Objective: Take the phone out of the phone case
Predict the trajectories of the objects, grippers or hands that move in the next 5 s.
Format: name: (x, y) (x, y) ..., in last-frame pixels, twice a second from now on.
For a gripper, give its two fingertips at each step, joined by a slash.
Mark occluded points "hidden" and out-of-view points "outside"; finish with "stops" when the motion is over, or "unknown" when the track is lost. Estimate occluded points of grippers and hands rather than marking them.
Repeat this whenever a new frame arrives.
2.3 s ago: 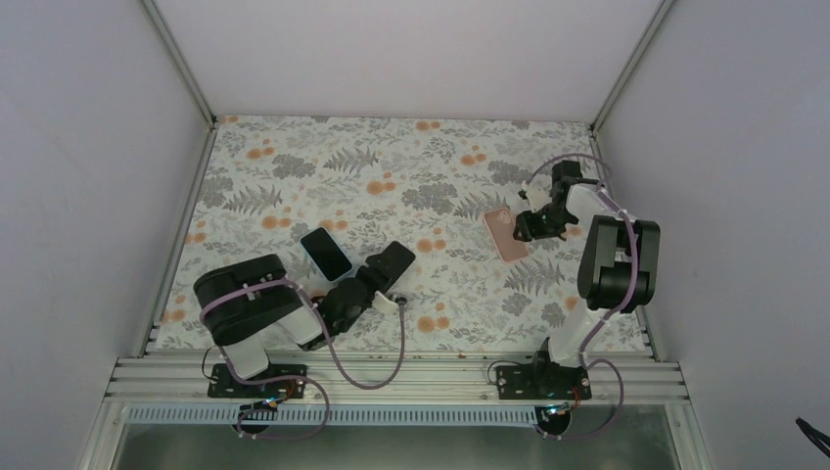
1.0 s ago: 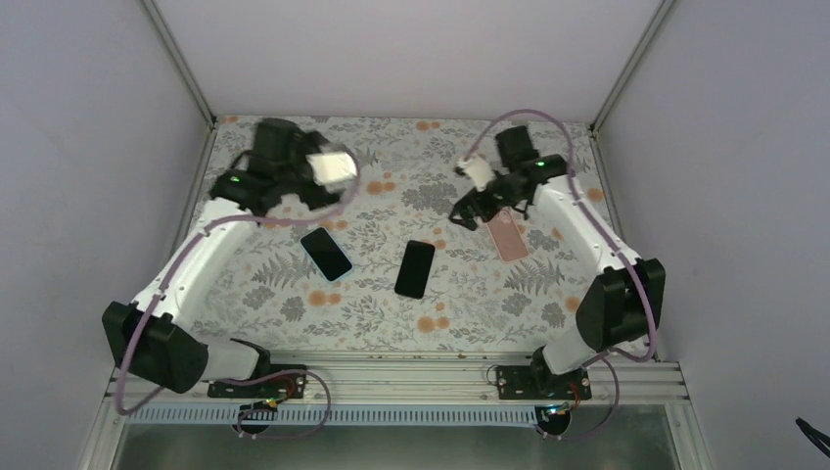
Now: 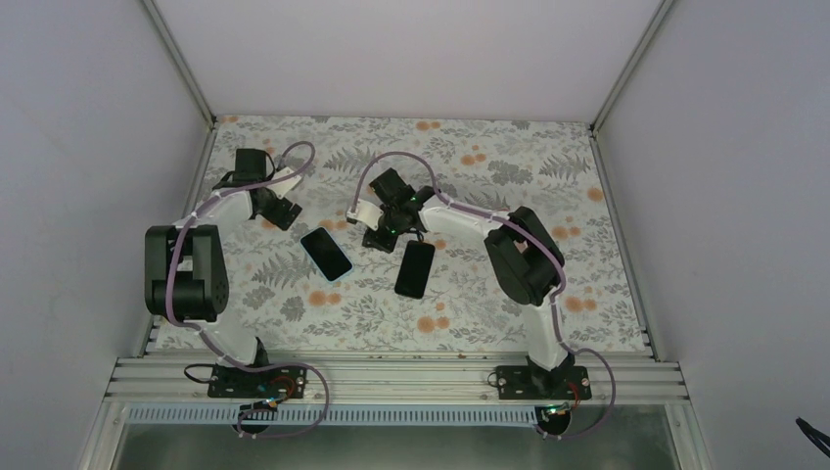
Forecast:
black-screened blue phone: (327, 253) (327, 253) (336, 260) (340, 268) stops
light blue phone case: (327, 254) (327, 254) (336, 261) (340, 270) stops
robot's left gripper: (265, 192)/(294, 215) (262, 218)/(291, 240) (284, 229)/(310, 251) (325, 220)/(346, 245) (351, 230)/(365, 254) (347, 229)/(360, 253) (235, 148)/(274, 175) (212, 168)/(255, 192) (215, 174)/(257, 196) (223, 176)/(265, 198) (245, 186)/(282, 208)
robot's right gripper: (365, 245)/(367, 239) (365, 250)/(365, 249) (354, 256)/(354, 255) (361, 281)/(361, 280) (354, 291)/(354, 290) (356, 324)/(355, 299) (382, 297)/(363, 263) (371, 283)/(351, 253) (372, 278)/(353, 248) (373, 278)/(358, 254) (371, 277)/(360, 250)

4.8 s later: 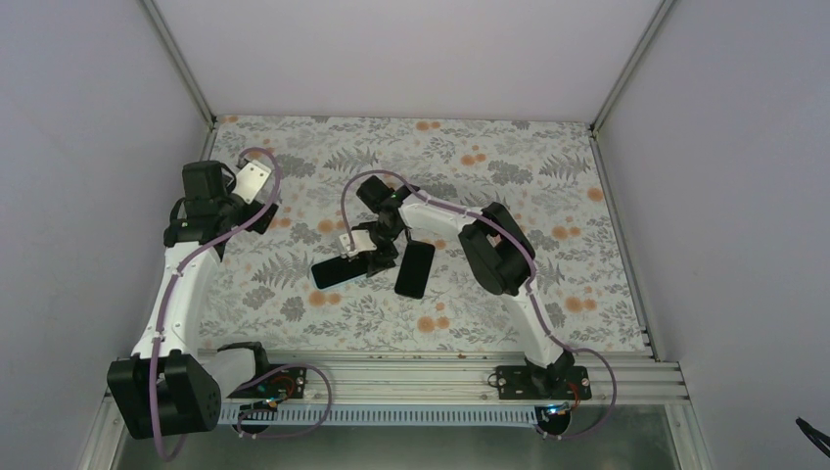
black-screened blue phone: (340, 270) (349, 262) (354, 249) (354, 250) (353, 249) (354, 249) (353, 239) (342, 208) (327, 193) (321, 195) (320, 197)
light blue phone case: (340, 271) (349, 264) (354, 251) (354, 253) (353, 252) (354, 251) (353, 240) (342, 209) (327, 193) (321, 195) (320, 198)
robot's left gripper: (232, 181)/(272, 204) (289, 205)/(313, 222) (308, 222)/(319, 230) (285, 214)/(302, 226) (280, 217)/(297, 227) (282, 217)/(298, 227) (293, 221)/(302, 225) (305, 206)/(312, 208) (310, 204)/(313, 204) stops
robot's right gripper: (369, 276)/(356, 250) (370, 260)/(362, 230) (369, 255)/(363, 227) (366, 267)/(356, 233) (368, 260)/(358, 228) (369, 257)/(362, 233) (369, 249)/(365, 222) (353, 216)/(352, 185) (338, 209)/(339, 177) (334, 215)/(334, 183) (333, 219)/(331, 182)

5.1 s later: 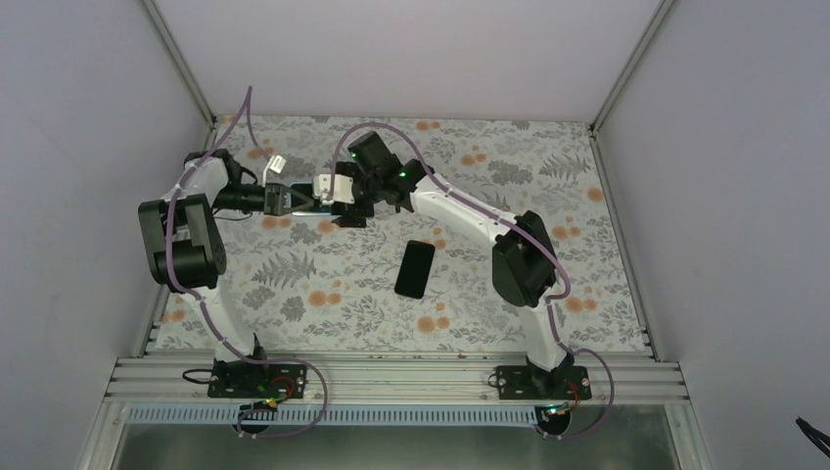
black-screened blue phone: (320, 197) (335, 196) (351, 203) stops
light blue phone case: (320, 199) (335, 196) (351, 200) stops
robot's left gripper: (313, 202)/(313, 202) (321, 194)/(321, 198) (338, 201)/(337, 205) stops
robot's right gripper: (333, 222)/(331, 182) (398, 207)/(392, 169) (398, 203)/(391, 170) (395, 199)/(388, 170) (398, 205)/(391, 178) (392, 216)/(385, 188) (394, 214)/(388, 188) (398, 202)/(394, 177) (401, 207)/(397, 182) (397, 204)/(392, 179) (396, 201)/(392, 178)

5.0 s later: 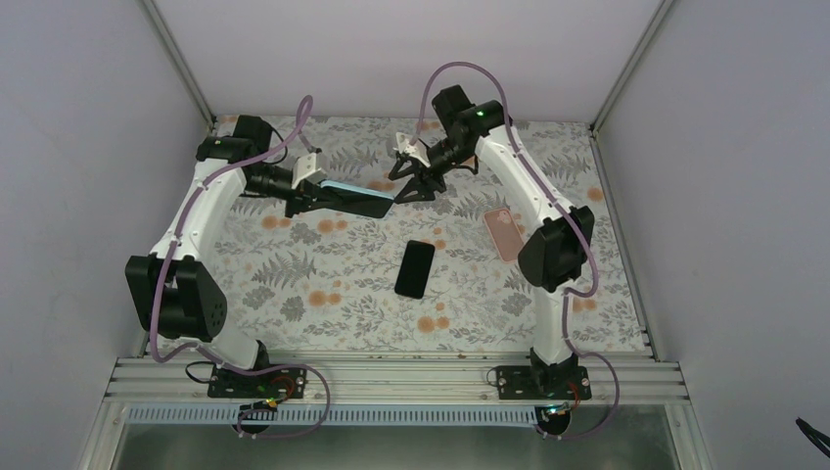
black-screened blue phone: (354, 200) (351, 201) (353, 192) (363, 184) (363, 164) (387, 146) (420, 87) (432, 69) (423, 62) (418, 60) (417, 58)
light blue phone case: (354, 197) (351, 199) (353, 189) (363, 181) (363, 162) (389, 144) (421, 86) (433, 67) (424, 61) (419, 58) (418, 57)
robot's left gripper: (342, 198)/(342, 202) (339, 201)/(339, 205) (342, 188)/(342, 191) (351, 181)/(351, 185) (355, 156)/(358, 166) (313, 68)/(337, 123) (395, 98)/(416, 141) (407, 78)/(439, 114) (409, 80)/(443, 110) (405, 76)/(441, 103) (400, 71)/(437, 96)
robot's right gripper: (396, 201)/(392, 178) (392, 194)/(389, 173) (384, 186)/(382, 160) (377, 183)/(375, 158) (375, 165)/(375, 162) (403, 145)/(404, 143) (435, 91)/(437, 90) (443, 78)/(445, 78) (436, 74)/(438, 73) stops

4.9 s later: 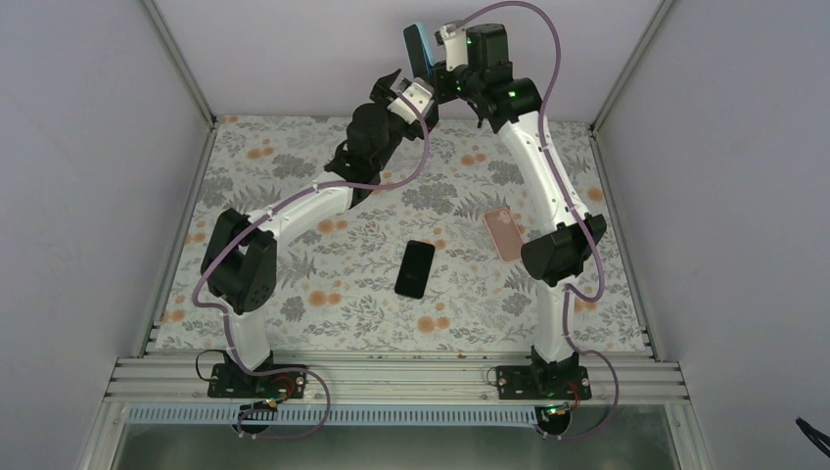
black-screened blue phone: (418, 60) (415, 52) (410, 52) (423, 41) (429, 40) (433, 60) (393, 80) (344, 169) (329, 220) (336, 232) (336, 232)
light blue phone case: (419, 58) (416, 51) (411, 51) (424, 41) (429, 40) (434, 60) (470, 79) (463, 158) (456, 202) (454, 212) (455, 214)
robot's left gripper: (401, 72)/(437, 98) (401, 67)/(433, 84) (389, 78)/(418, 86) (406, 73)/(428, 79) (419, 74)/(426, 77) (416, 91)/(420, 94) (380, 92)/(383, 95) (334, 169)/(335, 172) (315, 225)/(316, 228) (331, 244)/(335, 273) (338, 174)/(354, 219)
robot's right gripper: (431, 72)/(433, 71) (428, 66)/(430, 66) (422, 67)/(424, 67) (428, 61)/(431, 60) (430, 60)/(432, 60) (436, 80)/(438, 80) (491, 80)/(493, 80) (477, 165)/(478, 165) (464, 207)/(465, 207) (456, 218)/(473, 213) (477, 178)/(510, 159)

